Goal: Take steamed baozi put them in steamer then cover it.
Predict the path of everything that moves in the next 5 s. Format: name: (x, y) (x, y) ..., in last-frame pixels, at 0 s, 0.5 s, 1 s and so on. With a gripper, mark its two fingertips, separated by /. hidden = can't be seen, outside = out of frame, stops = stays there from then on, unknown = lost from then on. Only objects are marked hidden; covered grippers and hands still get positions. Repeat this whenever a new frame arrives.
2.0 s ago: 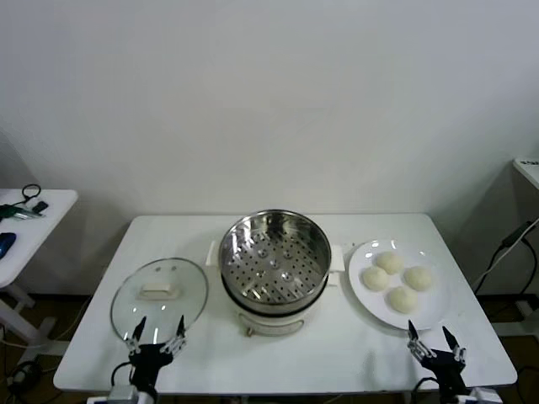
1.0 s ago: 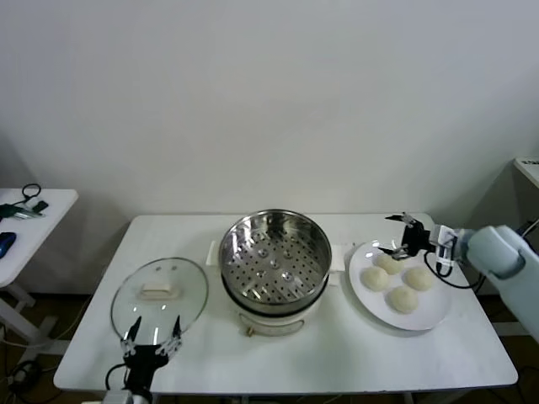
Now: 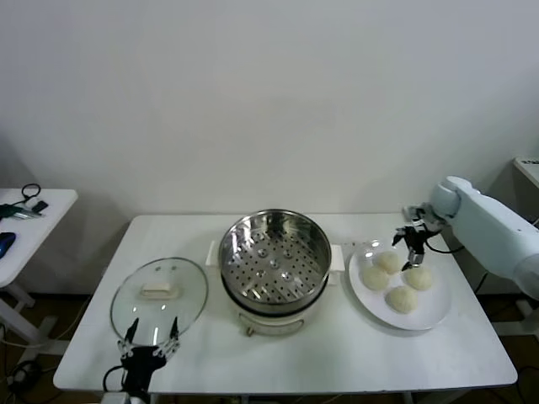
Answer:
white baozi: (388, 262) (388, 262) (388, 261) (391, 244) (361, 225) (324, 232) (286, 239) (275, 239) stops
robot's right gripper: (392, 249)/(400, 274) (389, 251)/(396, 275) (388, 253)/(393, 273) (383, 220)/(392, 240) (312, 188)/(333, 206) (273, 226)/(299, 234) (267, 235)/(291, 242) (259, 231)/(288, 240) (311, 202)/(337, 223) (375, 237)/(390, 265) (382, 254)/(392, 282)

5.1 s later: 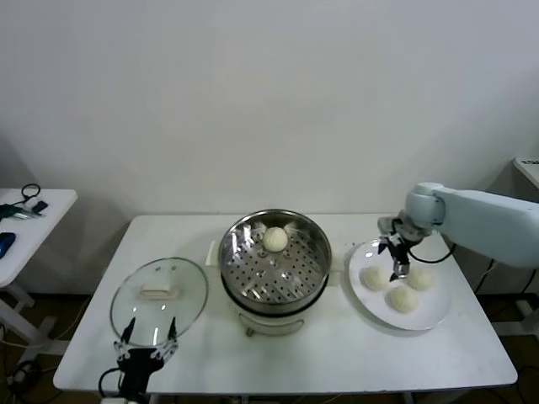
white baozi: (375, 278) (375, 278) (372, 278) (371, 271) (355, 242) (292, 223) (249, 247) (246, 253) (243, 258) stops
robot's right gripper: (381, 256)/(391, 284) (378, 262)/(385, 289) (375, 266)/(380, 290) (376, 262)/(380, 284) (346, 217)/(351, 241) (272, 216)/(276, 241) (246, 239)/(250, 263) (243, 243)/(248, 270) (303, 224)/(314, 254) (391, 250)/(402, 280) (409, 280)/(418, 310)

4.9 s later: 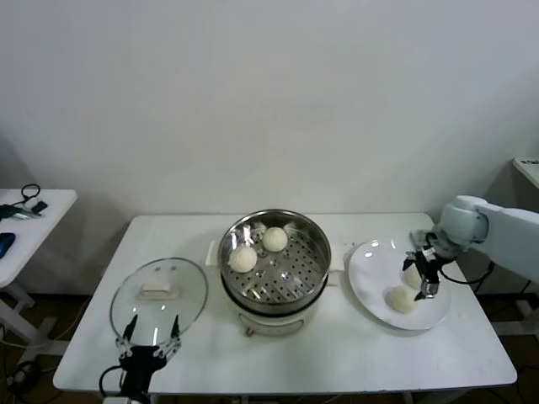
white baozi: (403, 299) (402, 298) (397, 283) (390, 258) (344, 270) (298, 282) (270, 289) stops
robot's right gripper: (408, 276)/(418, 306) (403, 283)/(410, 312) (402, 286)/(408, 309) (375, 234)/(387, 256) (283, 227)/(309, 242) (261, 278)/(289, 283) (253, 284)/(286, 289) (301, 229)/(333, 245) (395, 229)/(414, 256) (418, 255)/(430, 283) (420, 265)/(429, 292)

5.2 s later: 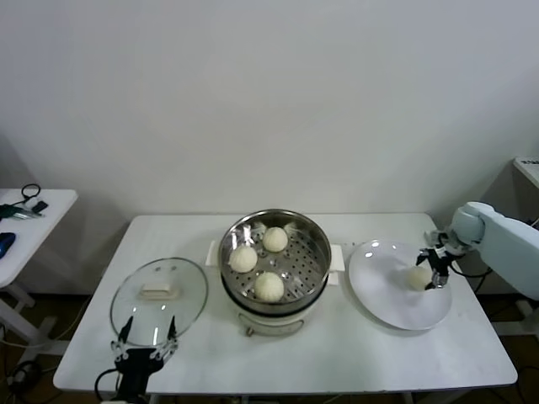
white baozi: (419, 278) (416, 273) (392, 247) (326, 218) (310, 246) (302, 257) stops
robot's left gripper: (132, 315)/(172, 315) (133, 314)/(174, 313) (134, 313)/(174, 312) (132, 311)/(173, 311) (129, 311)/(170, 311) (130, 310)/(171, 310) (127, 311)/(169, 309) (126, 304)/(167, 304) (130, 291)/(170, 293) (123, 279)/(164, 283) (110, 277)/(142, 291)
robot's right gripper: (420, 266)/(428, 291) (419, 266)/(425, 289) (390, 226)/(395, 249) (313, 212)/(320, 238) (303, 241)/(311, 267) (303, 244)/(311, 269) (300, 232)/(309, 262) (306, 180)/(296, 210) (373, 177)/(350, 197) (424, 238)/(395, 249) (429, 291)/(398, 298)

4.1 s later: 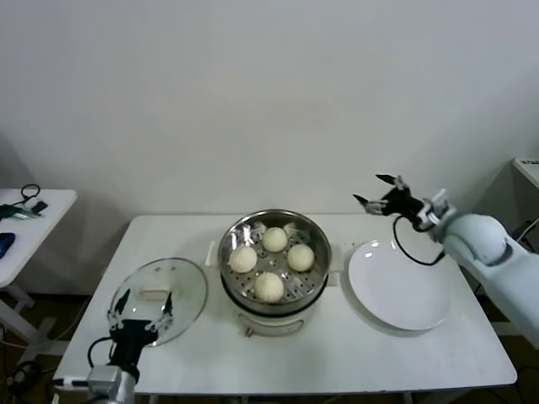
glass lid with white handle: (159, 301) (159, 301) (159, 301) (159, 301) (159, 301) (157, 300) (153, 298) (146, 293) (137, 268) (169, 249) (226, 247)
robot's left gripper: (129, 288)/(169, 291) (117, 277)/(159, 282) (116, 280)/(143, 295) (138, 289)/(150, 305) (147, 277)/(155, 293) (150, 271)/(155, 284) (152, 277)/(153, 281) (144, 271)/(144, 273) (114, 241)/(115, 243) (154, 216)/(155, 218) (218, 216)/(219, 218)
robot's right gripper: (386, 183)/(361, 201) (428, 250)/(398, 260) (430, 297)/(399, 303) (433, 311)/(401, 316) (434, 315)/(402, 319) (436, 315)/(403, 319) (433, 314)/(401, 318) (431, 312)/(398, 317) stops

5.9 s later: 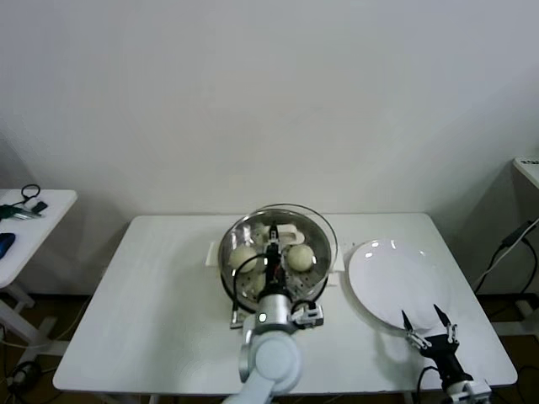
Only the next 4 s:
robot's left gripper: (273, 222)/(273, 225) (272, 227)/(272, 229) (271, 230)/(271, 232) (268, 227)/(272, 241) (243, 228)/(261, 253) (155, 247)/(192, 259) (135, 281)/(172, 284) (139, 293)/(174, 294) (140, 296)/(175, 297)
robot's right gripper: (433, 310)/(401, 315) (436, 311)/(404, 315) (436, 311)/(404, 316) (434, 309)/(401, 314) (434, 306)/(401, 310) (435, 302)/(402, 303) stops

